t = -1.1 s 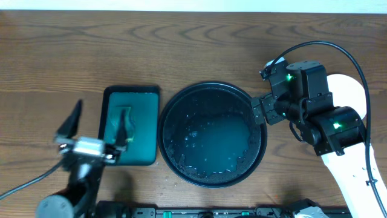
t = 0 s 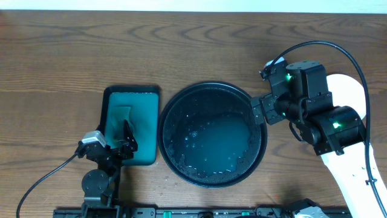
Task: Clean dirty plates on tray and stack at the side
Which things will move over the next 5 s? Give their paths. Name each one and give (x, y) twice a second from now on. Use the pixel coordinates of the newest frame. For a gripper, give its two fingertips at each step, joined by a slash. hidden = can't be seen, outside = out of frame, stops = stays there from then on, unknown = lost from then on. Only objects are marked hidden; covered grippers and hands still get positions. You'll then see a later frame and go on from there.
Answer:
robot's right gripper: (251, 100)/(284, 87) (251, 100)/(284, 87) (251, 100)/(284, 87) (251, 100)/(284, 87) (265, 94)/(303, 84) (281, 125)/(313, 123) (272, 126)/(300, 125) (270, 127)/(300, 124) stops

